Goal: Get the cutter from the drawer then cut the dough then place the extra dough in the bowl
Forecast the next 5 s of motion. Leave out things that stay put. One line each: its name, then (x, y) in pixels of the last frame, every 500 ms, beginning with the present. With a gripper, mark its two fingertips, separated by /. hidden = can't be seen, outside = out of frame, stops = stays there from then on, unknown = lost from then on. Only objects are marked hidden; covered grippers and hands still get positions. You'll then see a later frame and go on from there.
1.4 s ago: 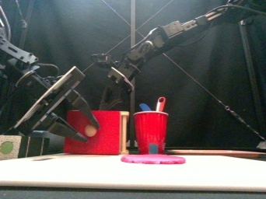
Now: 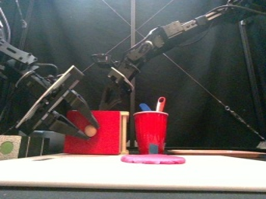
robot's left gripper: (77, 135)/(94, 116) (74, 135)/(92, 116) (77, 132)/(94, 113) (76, 134)/(93, 114) (74, 135)/(94, 112) (69, 133)/(90, 109) (62, 102)/(74, 72) (87, 65)/(84, 39) (77, 53)/(69, 35) (59, 57)/(49, 39) (59, 64)/(49, 47)
robot's right gripper: (105, 108)/(106, 108) (105, 108)/(106, 108) (105, 109)/(105, 109) (105, 109)/(106, 109) (105, 109)/(105, 109) (105, 109)/(106, 109) (105, 110)/(105, 110) (101, 105)/(102, 105) (104, 84)/(104, 85) (98, 89)/(101, 93) (94, 102)/(97, 104)

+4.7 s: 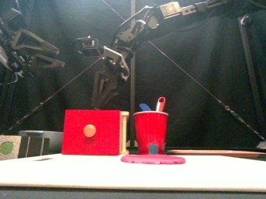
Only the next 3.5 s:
round metal dough cutter: hidden hidden hidden hidden hidden (97, 109) (114, 88) (164, 98)
robot's left gripper: (59, 62)/(49, 45) (57, 68)/(48, 51) (56, 72)/(48, 55) (55, 76)/(47, 59) (52, 81)/(45, 65) (52, 82)/(45, 66) (52, 83)/(45, 66) (53, 84)/(47, 67)
robot's right gripper: (94, 95)/(98, 98) (95, 106)/(99, 108) (95, 114)/(99, 114) (94, 109)/(96, 110) (91, 95)/(92, 96) (90, 86)/(92, 86) (105, 63)/(106, 65) (157, 70)/(156, 72)

